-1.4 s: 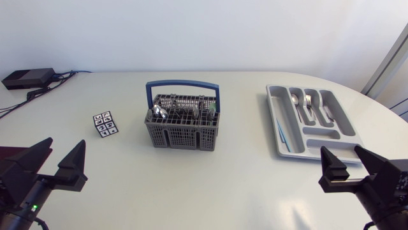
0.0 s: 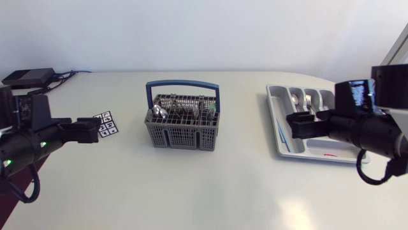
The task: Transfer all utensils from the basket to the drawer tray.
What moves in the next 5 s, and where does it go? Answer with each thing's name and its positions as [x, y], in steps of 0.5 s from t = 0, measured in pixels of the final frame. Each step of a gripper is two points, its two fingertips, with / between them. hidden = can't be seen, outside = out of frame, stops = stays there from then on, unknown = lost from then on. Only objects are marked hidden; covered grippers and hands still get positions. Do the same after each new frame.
metal teaspoon: [210, 120] [210, 120] [210, 120] [210, 120] [211, 111] [213, 102] [259, 108] [314, 124] [346, 144] [338, 149] [333, 153]
robot's left gripper: [71, 119]/[103, 119] [105, 118]/[131, 123] [116, 110]/[141, 116] [124, 111]/[148, 117] [124, 111]/[147, 118] [124, 112]/[147, 118] [124, 113]/[147, 119] [127, 112]/[150, 119] [127, 114]/[150, 121] [127, 114]/[150, 122] [125, 112]/[148, 119]
robot's right gripper: [285, 119]/[317, 116] [229, 125]/[253, 119] [208, 113]/[221, 111] [207, 114]/[212, 113] [207, 112]/[208, 112] [211, 93]/[211, 93] [246, 79]/[247, 79] [320, 115]/[321, 115] [344, 135]/[345, 134] [326, 145]/[335, 142] [313, 140]/[340, 132]

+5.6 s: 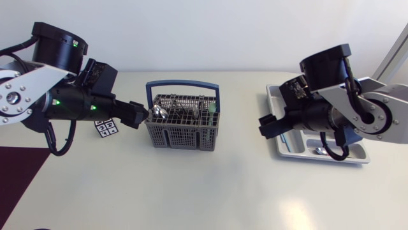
metal teaspoon: [182, 118] [182, 118] [182, 118] [181, 117] [182, 112] [200, 100] [241, 83] [308, 120] [347, 142] [350, 148] [347, 152]
robot's left gripper: [126, 106]/[151, 114] [129, 108]/[152, 117] [131, 108]/[154, 116] [131, 110]/[154, 118] [131, 112]/[154, 120] [132, 112]/[155, 121] [133, 114]/[156, 122] [140, 115]/[162, 125] stops
robot's right gripper: [262, 124]/[289, 113] [203, 116]/[225, 108] [190, 116]/[202, 113] [191, 113]/[195, 112] [192, 110]/[192, 110] [191, 98]/[192, 98] [229, 68]/[230, 68] [310, 122]/[311, 122] [345, 134]/[346, 134] [349, 140]/[350, 140] [350, 149]/[351, 149]

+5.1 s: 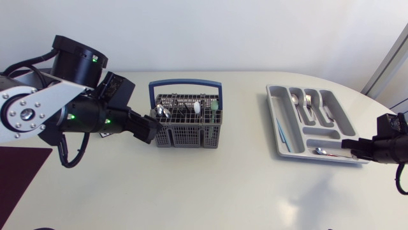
metal teaspoon: [347, 153] [337, 148] [334, 150] stops
white plastic spoon: [197, 114] [197, 114] [197, 114] [197, 114] [197, 114] hidden hidden hidden [196, 107] [195, 93] [203, 94]
robot's left gripper: [140, 116]/[164, 128] [141, 117]/[164, 128] [141, 116]/[164, 127] [162, 117]/[184, 129] [183, 104]/[202, 112] [192, 104]/[208, 111] [199, 106]/[209, 110] [203, 107]/[204, 107] [199, 95]/[200, 95] [193, 78]/[194, 78] [208, 92]/[208, 92]
robot's right gripper: [350, 153]/[351, 153] [330, 146]/[331, 146] [314, 133]/[330, 136] [301, 126]/[321, 128] [284, 126]/[305, 126] [280, 128]/[300, 127] [279, 132]/[299, 131] [270, 133]/[292, 131] [257, 137]/[279, 131] [255, 134]/[277, 127] [253, 126]/[274, 111]

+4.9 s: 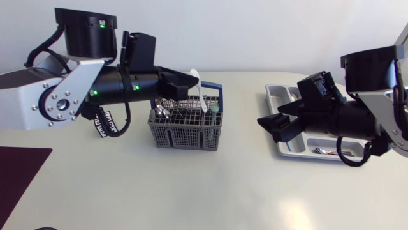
white plastic spoon: [200, 90] [215, 111] [230, 131] [229, 131] [253, 130] [309, 129] [340, 140] [339, 151] [330, 152] [330, 152] hidden
robot's left gripper: [199, 79]/[200, 79] [229, 113]/[229, 114] [233, 120]/[233, 120] [233, 120]/[233, 120] [219, 104]/[234, 112] [191, 94]/[209, 99] [183, 104]/[202, 110] [179, 107]/[198, 112] [177, 109]/[196, 114] [179, 104]/[196, 108] [184, 106]/[197, 108]
robot's right gripper: [256, 123]/[278, 111] [234, 151]/[248, 128] [223, 142]/[230, 129] [223, 138]/[224, 136] [229, 137]/[229, 137] [301, 129]/[302, 129] [340, 138]/[341, 138] [340, 153]/[344, 149] [334, 159]/[353, 142] [304, 154]/[325, 136] [290, 154]/[310, 137]

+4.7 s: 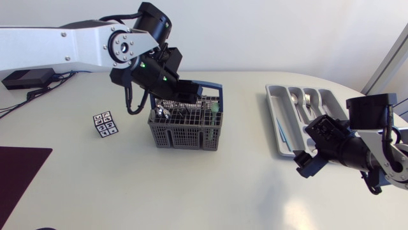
metal teaspoon: [183, 111] [183, 111] [183, 111] [182, 111] [181, 106] [187, 94] [214, 116] [234, 140] [237, 143] [241, 144] [273, 140]
robot's left gripper: [183, 99]/[198, 101] [183, 106]/[194, 108] [186, 106]/[192, 107] [190, 106]/[191, 106] [185, 99]/[185, 99] [185, 78]/[185, 78] [216, 105]/[216, 105] [234, 133]/[234, 133] [236, 136]/[236, 136] [235, 135]/[237, 136] [204, 92]/[223, 94]
robot's right gripper: [293, 155]/[314, 136] [288, 154]/[308, 137] [285, 155]/[305, 137] [285, 153]/[305, 135] [282, 154]/[302, 136] [273, 146]/[293, 126] [251, 143]/[266, 118] [235, 160]/[241, 138] [231, 155]/[234, 145] [230, 154]/[230, 153] [261, 145]/[261, 145]

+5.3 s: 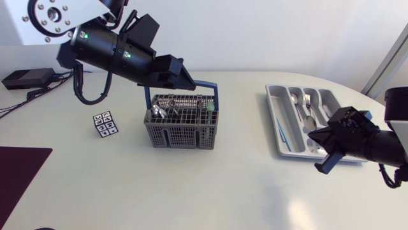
metal teaspoon: [312, 133] [342, 136] [338, 142] [334, 148] hidden hidden hidden hidden hidden hidden hidden
metal teaspoon: [173, 109] [173, 109] [173, 109] [173, 109] hidden hidden hidden [173, 109] [172, 107] [171, 98] [170, 83]
robot's left gripper: [177, 85]/[198, 87] [170, 92]/[191, 93] [165, 97]/[186, 99] [162, 103]/[183, 105] [162, 114]/[184, 117] [166, 115]/[187, 116] [168, 114]/[183, 115] [175, 112]/[179, 112] [178, 111]/[179, 111] [173, 91]/[173, 91] [177, 78]/[177, 78]
robot's right gripper: [307, 137]/[307, 137] [342, 139]/[342, 139] [339, 151]/[346, 145] [329, 158]/[348, 139] [296, 153]/[318, 133] [278, 145]/[300, 125] [253, 143]/[273, 120] [240, 146]/[258, 124] [239, 145]/[258, 123] [239, 144]/[258, 122] [237, 136]/[259, 109]

